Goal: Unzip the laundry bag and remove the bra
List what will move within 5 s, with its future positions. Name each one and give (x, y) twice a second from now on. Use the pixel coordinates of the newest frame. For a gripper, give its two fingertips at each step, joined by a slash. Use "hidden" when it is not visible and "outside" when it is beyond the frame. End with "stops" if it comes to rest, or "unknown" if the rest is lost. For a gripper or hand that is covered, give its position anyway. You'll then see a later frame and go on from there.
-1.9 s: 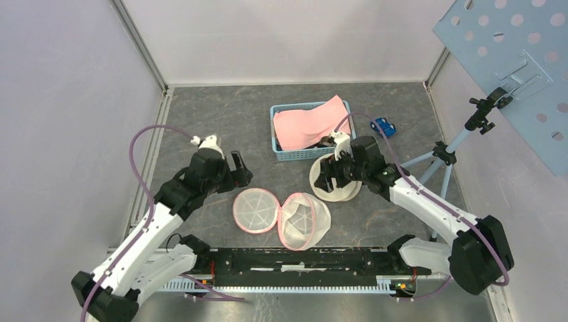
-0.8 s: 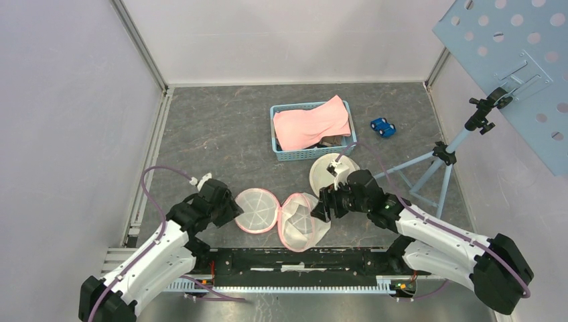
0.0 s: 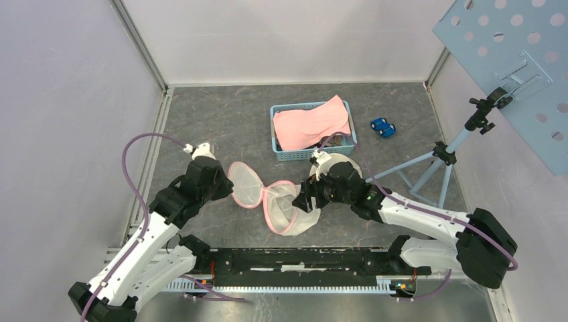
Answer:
pink-trimmed mesh laundry bag: (276, 200) (284, 207) (291, 213) (290, 213) (289, 213) (290, 213) (292, 215) (296, 216) (294, 220) (287, 214) (251, 190)
robot's left gripper: (231, 183)/(231, 183) (248, 189)/(248, 189) (264, 202)/(264, 202) (285, 215)/(285, 215) (286, 216)/(301, 225) (285, 216)/(303, 226) (297, 220)/(297, 220) (311, 217)/(311, 217) (302, 224)/(302, 224) (296, 214)/(296, 214) (259, 182)/(259, 182)
robot's right gripper: (293, 202)/(306, 193) (297, 203)/(312, 194) (308, 207)/(323, 200) (313, 212)/(325, 207) (313, 212)/(322, 209) (314, 212)/(320, 209) (316, 211)/(318, 210) (314, 213)/(314, 213) (315, 212)/(319, 210) (312, 203)/(324, 198) (311, 202)/(324, 194)

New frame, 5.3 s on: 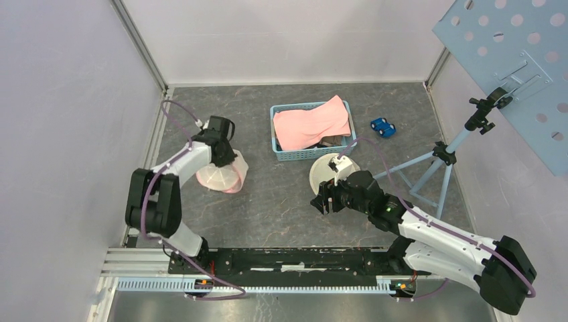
pink-trimmed mesh laundry bag: (223, 173) (213, 157) (207, 157) stops
cream mesh laundry bag: (335, 177) (335, 177) (335, 177) (335, 177) (329, 176) (311, 183) (294, 196) (287, 200) stops
robot's left gripper: (230, 162)/(231, 162) (215, 141)/(217, 140) (206, 137)/(227, 127) (232, 157)/(254, 153) (239, 165)/(261, 163) (249, 174)/(269, 173) (258, 184)/(278, 183) (268, 187)/(289, 187) (275, 185)/(285, 183) (272, 190)/(272, 190) (270, 191)/(270, 191)
robot's right gripper: (311, 201)/(324, 193) (313, 201)/(327, 191) (321, 183)/(340, 173) (337, 177)/(356, 170) (339, 182)/(339, 182) (318, 177)/(318, 177) (307, 196)/(307, 196) (297, 199)/(297, 199) (277, 203)/(277, 203) (286, 191)/(296, 179) (308, 198)/(322, 183)

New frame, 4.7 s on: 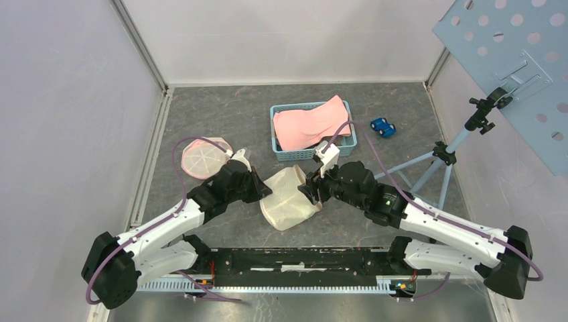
cream mesh laundry bag: (290, 197) (289, 197) (289, 199) (284, 213) (282, 223) (282, 230) stops
robot's left gripper: (270, 191)/(270, 191) (271, 192)/(271, 192) (264, 193)/(273, 190) (259, 180)/(279, 183) (267, 186)/(281, 197) (273, 193)/(280, 207) (278, 205)/(279, 206) stops
robot's right gripper: (298, 187)/(309, 176) (312, 205)/(325, 191) (316, 198)/(316, 198) (310, 198)/(310, 198) (306, 204)/(306, 204) (302, 207)/(302, 206) (299, 211)/(300, 200) (293, 209)/(294, 193) (293, 200)/(294, 196) (302, 201)/(303, 197) (297, 201)/(299, 182)

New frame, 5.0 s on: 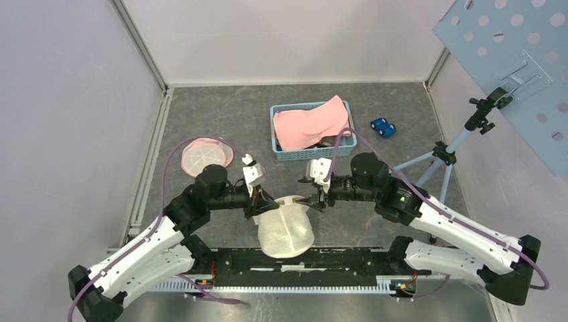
cream mesh laundry bag: (285, 227) (289, 228) (293, 226) (295, 226) (298, 227) (298, 228) (297, 228) (297, 226) (298, 224) stops
robot's left gripper: (279, 204)/(279, 205) (280, 203)/(280, 204) (283, 200)/(284, 203) (286, 194)/(287, 199) (291, 197)/(292, 201) (295, 201)/(297, 205) (290, 196)/(293, 203) (288, 191)/(293, 201) (287, 190)/(292, 200) (288, 188)/(292, 196) (295, 190)/(299, 197)
robot's right gripper: (296, 201)/(297, 182) (293, 213)/(292, 198) (293, 202)/(293, 202) (293, 202)/(293, 202) (294, 203)/(294, 203) (293, 205)/(293, 205) (293, 203)/(293, 203) (294, 201)/(294, 201) stops

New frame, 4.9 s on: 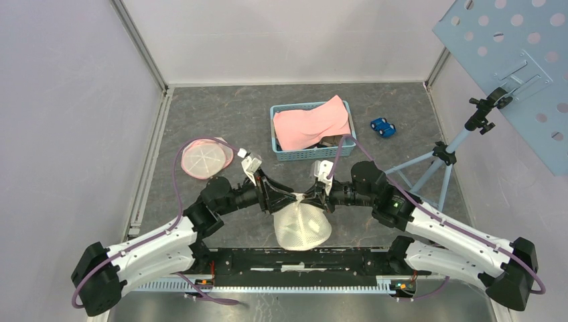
cream mesh laundry bag: (302, 224) (300, 224) (298, 225) (294, 225) (293, 224) (293, 223) (293, 222) (293, 222) (292, 222) (295, 216) (303, 207)
robot's left gripper: (294, 190)/(298, 196) (296, 194)/(299, 199) (295, 194)/(297, 200) (292, 196)/(292, 196) (290, 196)/(290, 196) (291, 195)/(291, 195) (292, 193)/(292, 193) (293, 193)/(293, 193) (292, 194)/(292, 194) (286, 190)/(286, 190) (284, 182)/(294, 192)
robot's right gripper: (298, 199)/(298, 199) (297, 201)/(297, 201) (295, 202)/(295, 202) (298, 212)/(299, 198) (302, 197)/(307, 180) (301, 192)/(303, 188) (302, 191)/(304, 189) (301, 193)/(303, 190) (302, 191)/(302, 191) (309, 183)/(309, 183) (308, 187)/(308, 187)

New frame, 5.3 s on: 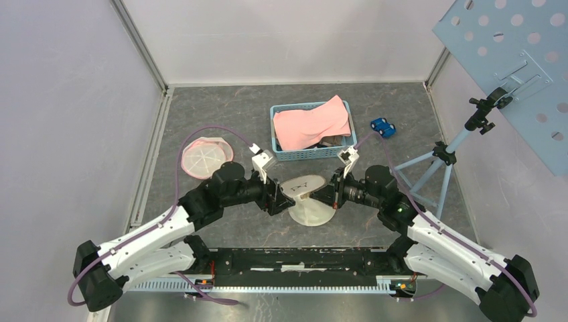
cream mesh laundry bag: (309, 200) (309, 200) (310, 200) (310, 199) (308, 203) (305, 207) (301, 211) stops
robot's left gripper: (283, 190)/(295, 202) (285, 191)/(296, 205) (293, 194)/(299, 203) (298, 196)/(300, 198) (290, 194)/(290, 194) (288, 191)/(294, 202) (293, 197)/(294, 198) (279, 194)/(280, 197) (287, 191)/(294, 204) (293, 192)/(293, 192) (285, 189)/(290, 200)

